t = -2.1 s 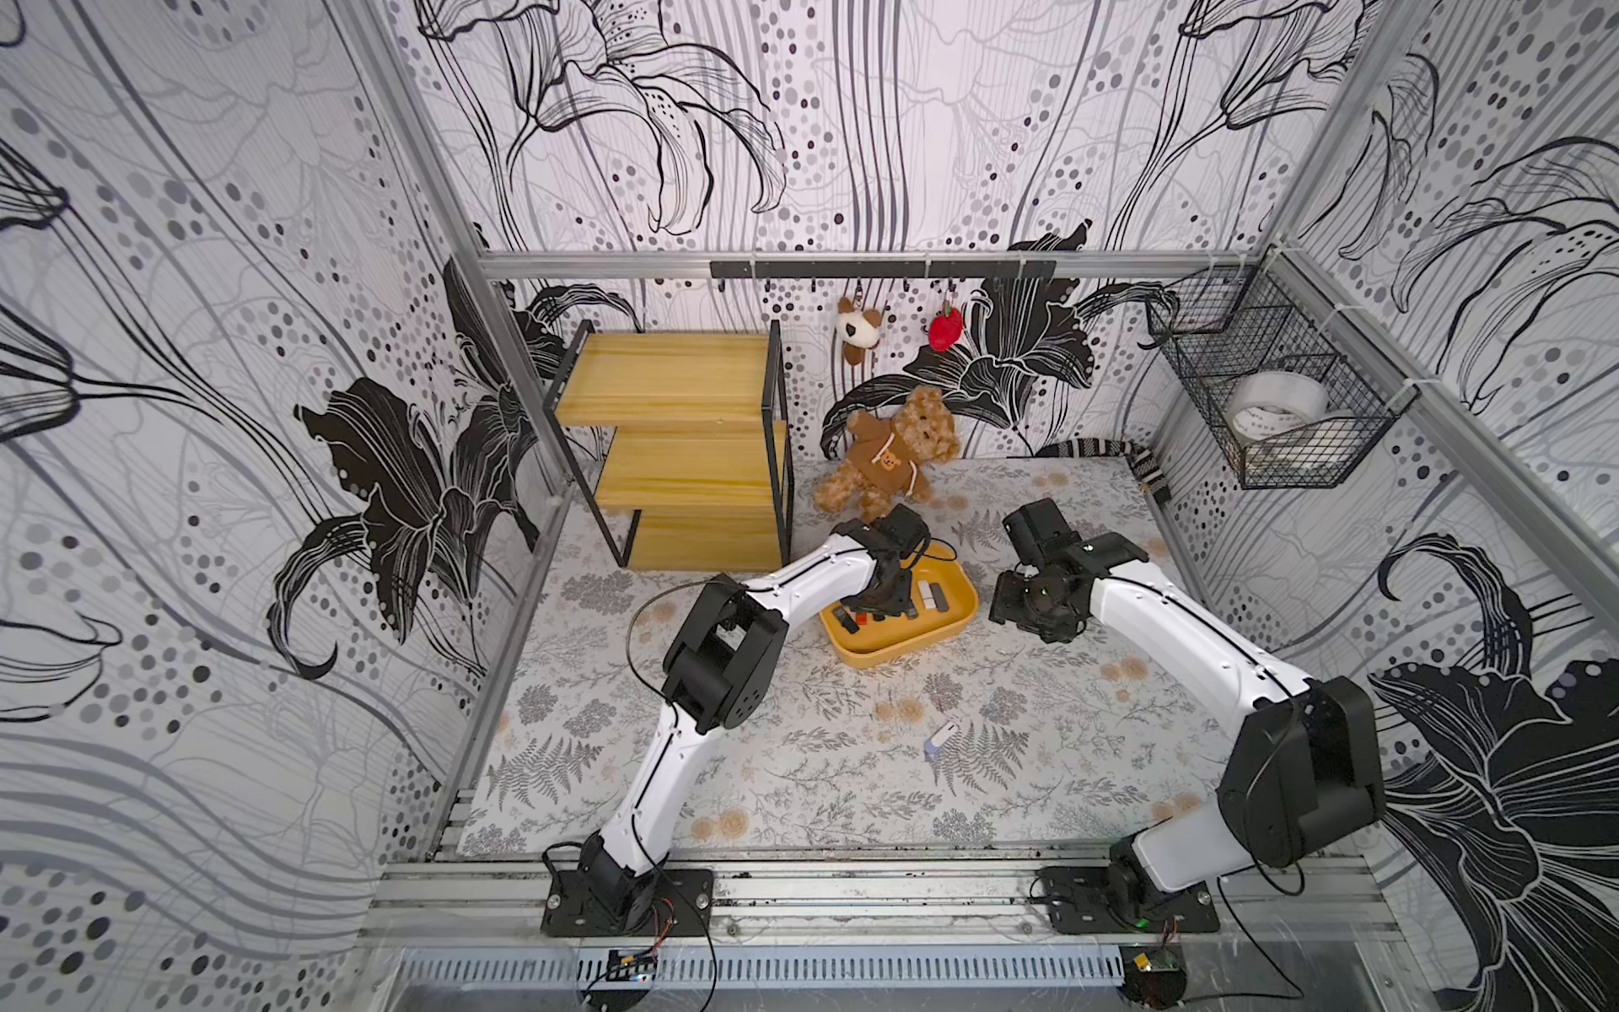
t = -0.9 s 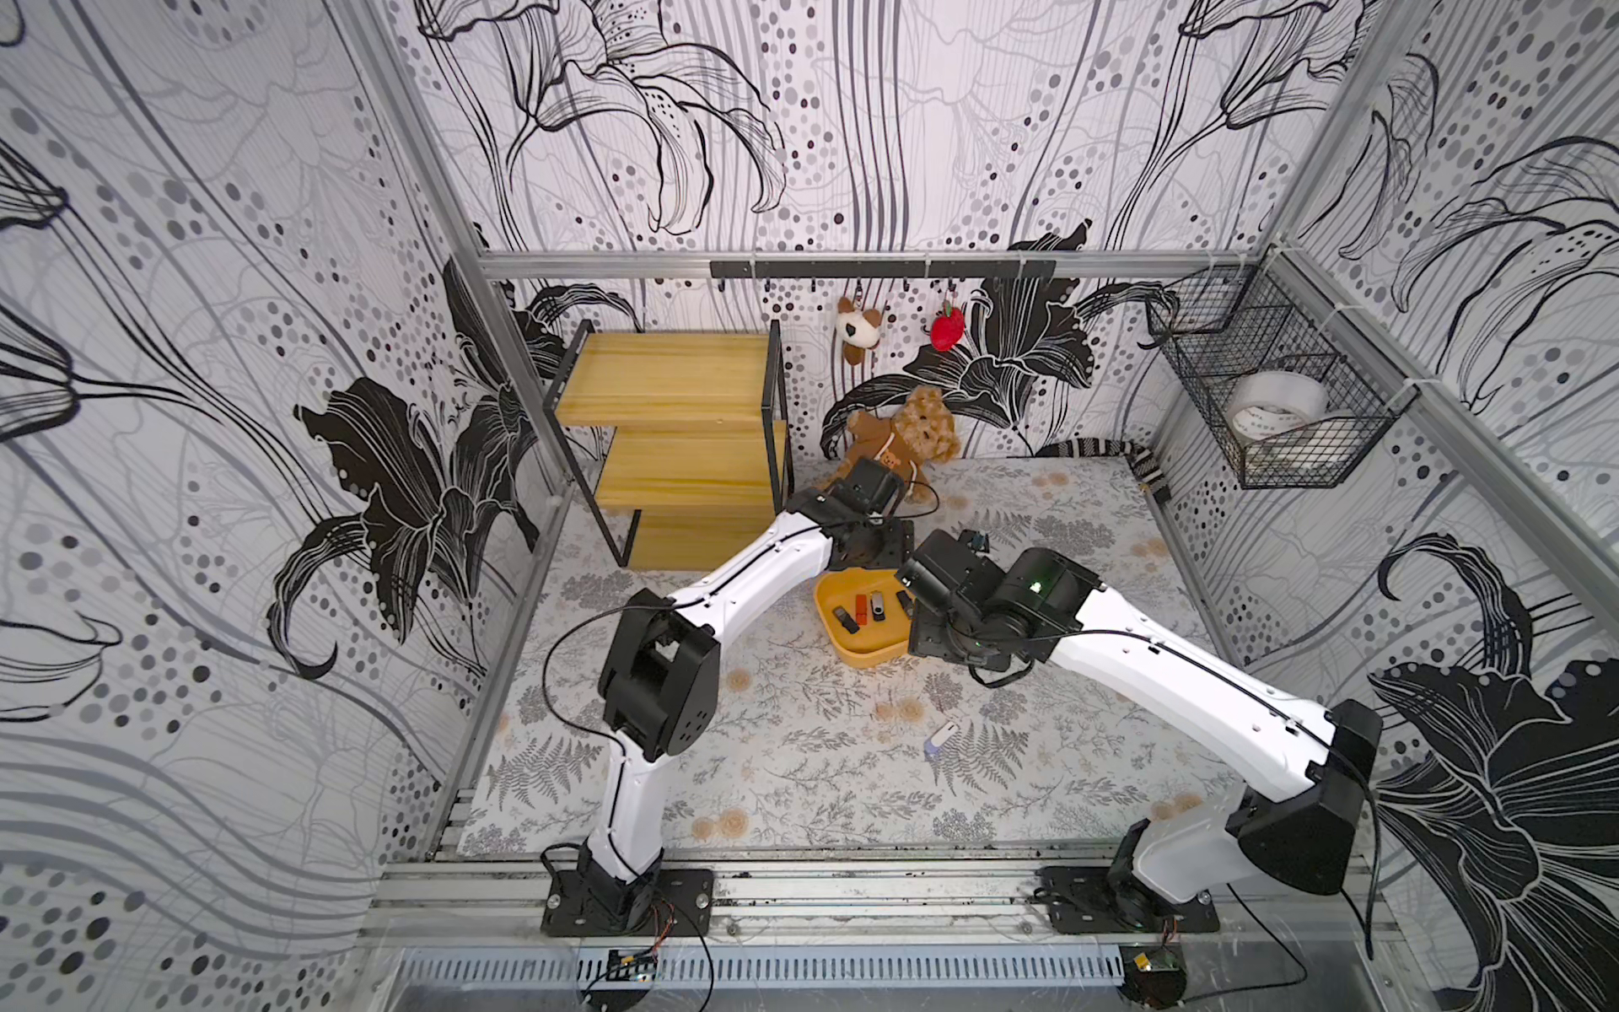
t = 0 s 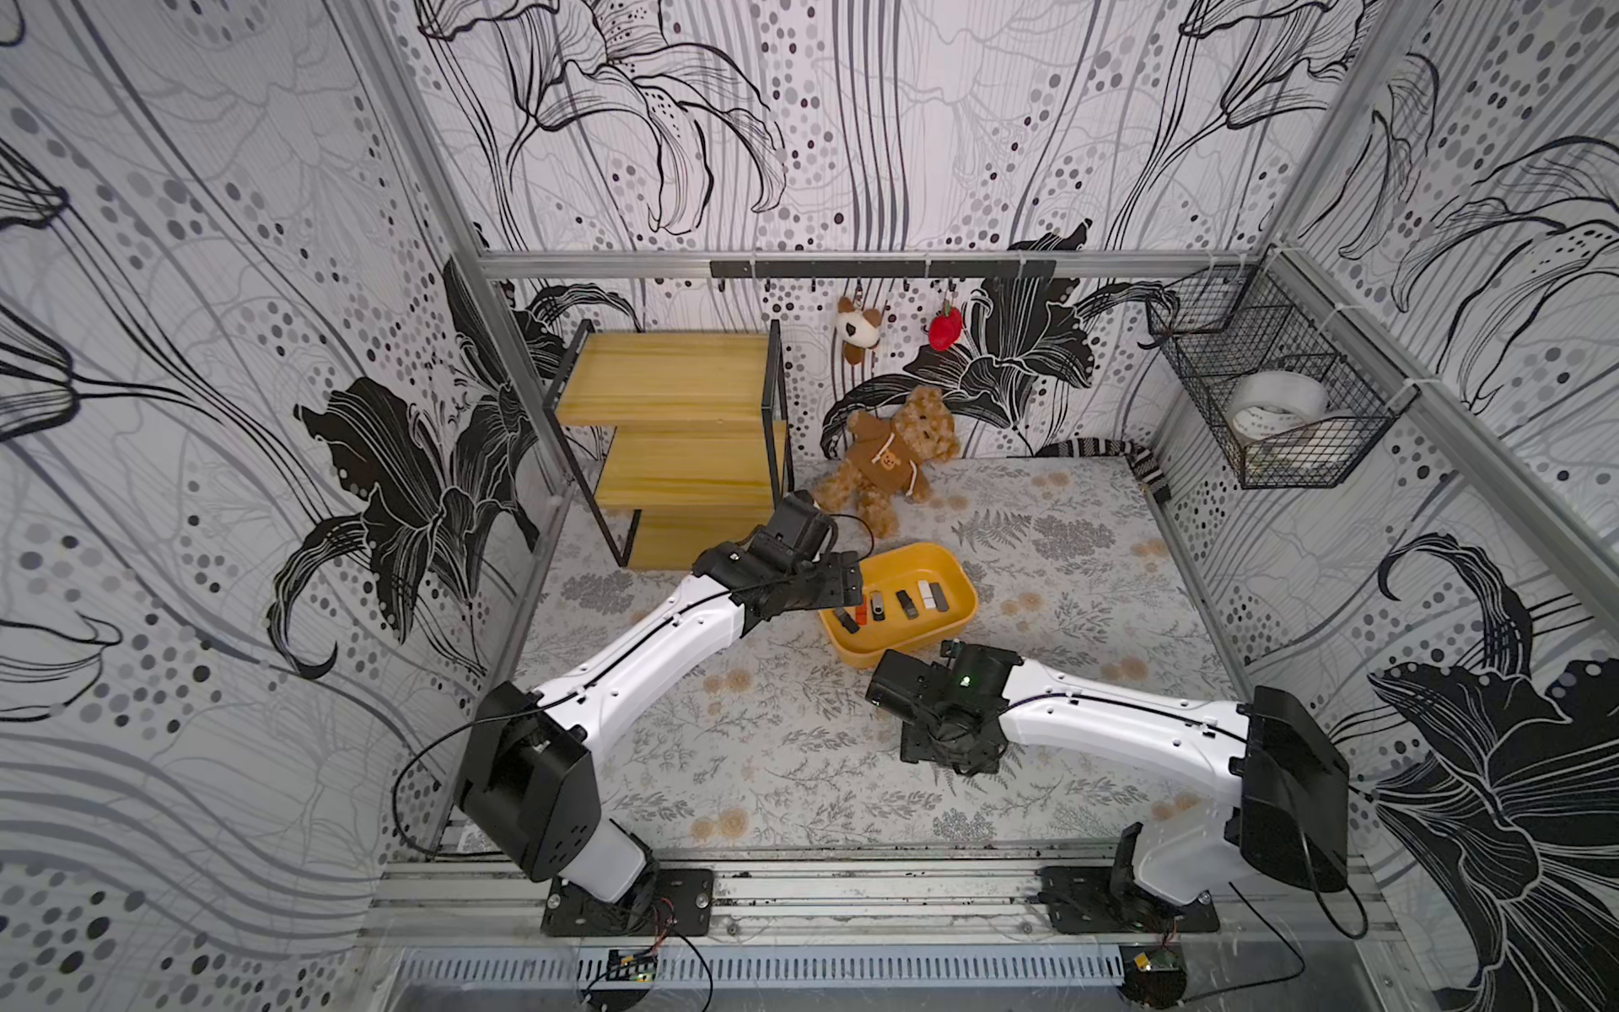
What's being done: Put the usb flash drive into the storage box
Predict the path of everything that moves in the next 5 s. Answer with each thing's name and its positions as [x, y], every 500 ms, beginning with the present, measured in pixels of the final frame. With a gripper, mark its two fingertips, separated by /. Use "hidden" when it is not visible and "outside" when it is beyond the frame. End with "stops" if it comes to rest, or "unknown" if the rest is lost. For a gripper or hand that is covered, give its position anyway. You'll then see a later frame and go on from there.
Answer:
robot's left gripper: [802, 586]/[858, 580] [790, 610]/[847, 603] [790, 611]/[847, 603] [789, 613]/[846, 606] [787, 618]/[845, 610] [786, 618]/[844, 611] [783, 618]/[842, 611] [766, 611]/[825, 601] [739, 616]/[797, 603] stops
robot's right gripper: [917, 748]/[968, 755] [914, 734]/[962, 741] [917, 735]/[961, 742] [926, 744]/[964, 749] [931, 743]/[966, 748] [934, 738]/[957, 741] [943, 739]/[955, 740] [931, 647]/[943, 648] [911, 604]/[922, 603] [902, 602]/[913, 600] [895, 598]/[905, 596]

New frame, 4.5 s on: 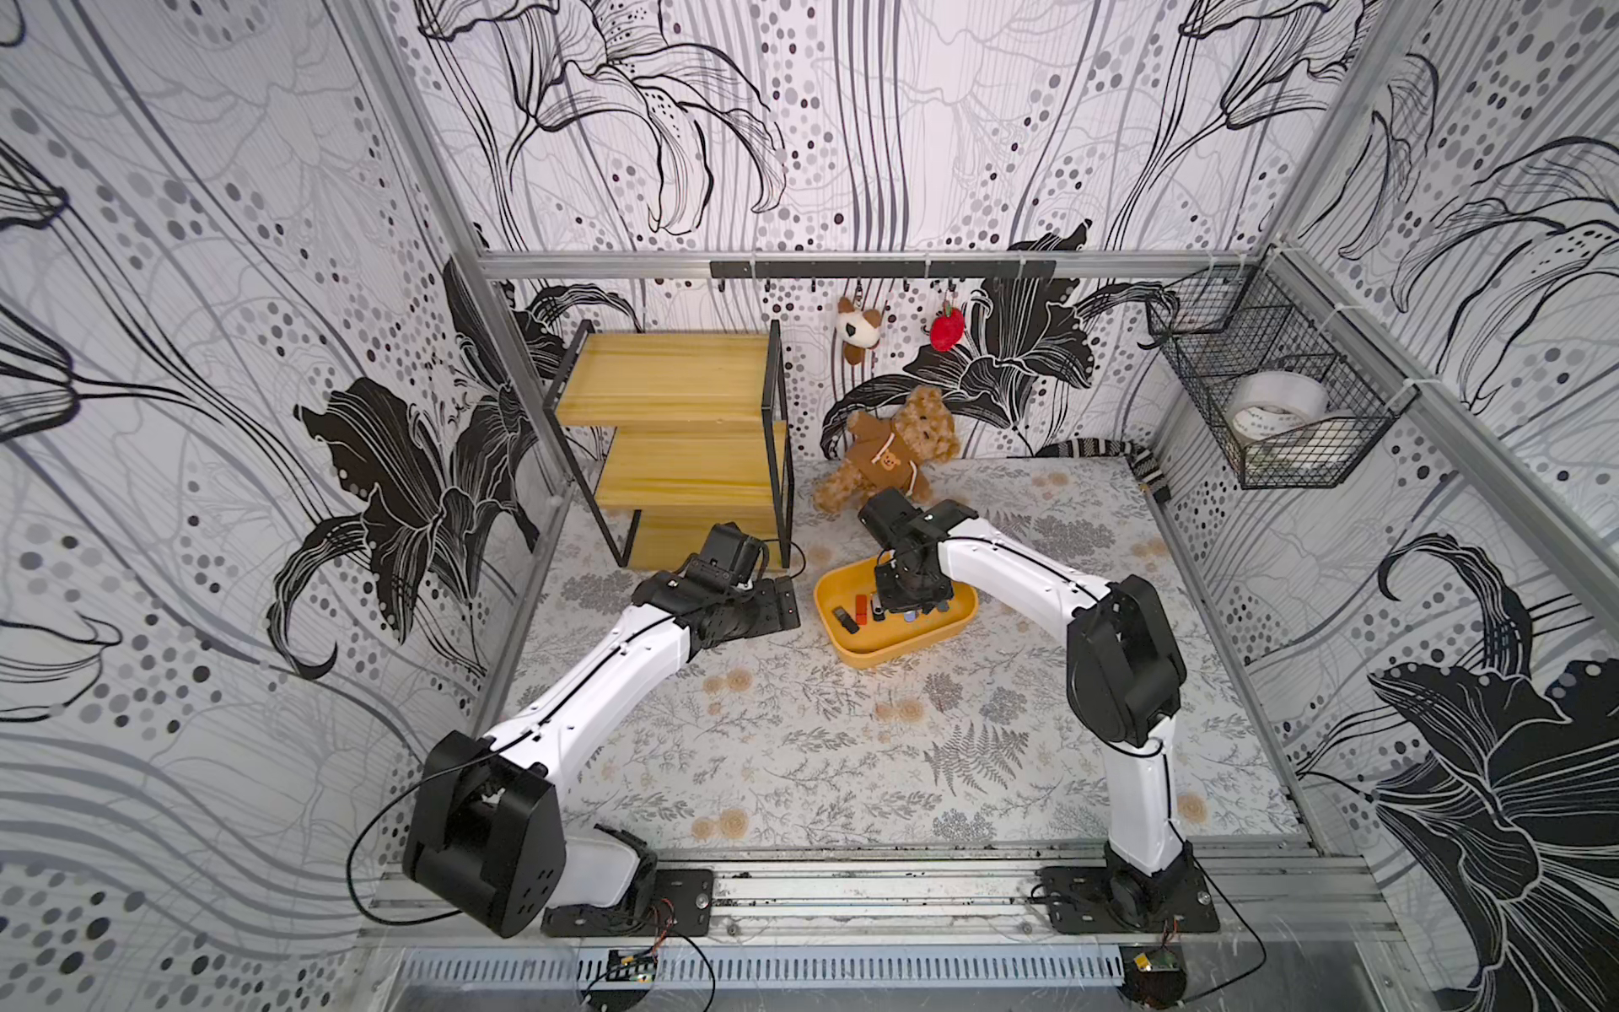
robot's left gripper: [735, 621]/[793, 607] [735, 622]/[793, 608] [734, 627]/[792, 614] [733, 628]/[792, 614] [732, 633]/[790, 619] [732, 633]/[790, 619] [729, 619]/[789, 605] [689, 612]/[753, 597] [643, 597]/[712, 582] [627, 620]/[693, 605] [624, 610]/[689, 594]
robot's right gripper: [902, 602]/[913, 600] [895, 598]/[905, 596] [899, 597]/[909, 595] [896, 611]/[906, 609] [894, 615]/[904, 613] [888, 611]/[904, 607] [887, 576]/[915, 571] [898, 559]/[956, 555] [963, 567]/[1026, 571] [1066, 610]/[1130, 622] [1069, 603]/[1133, 614]

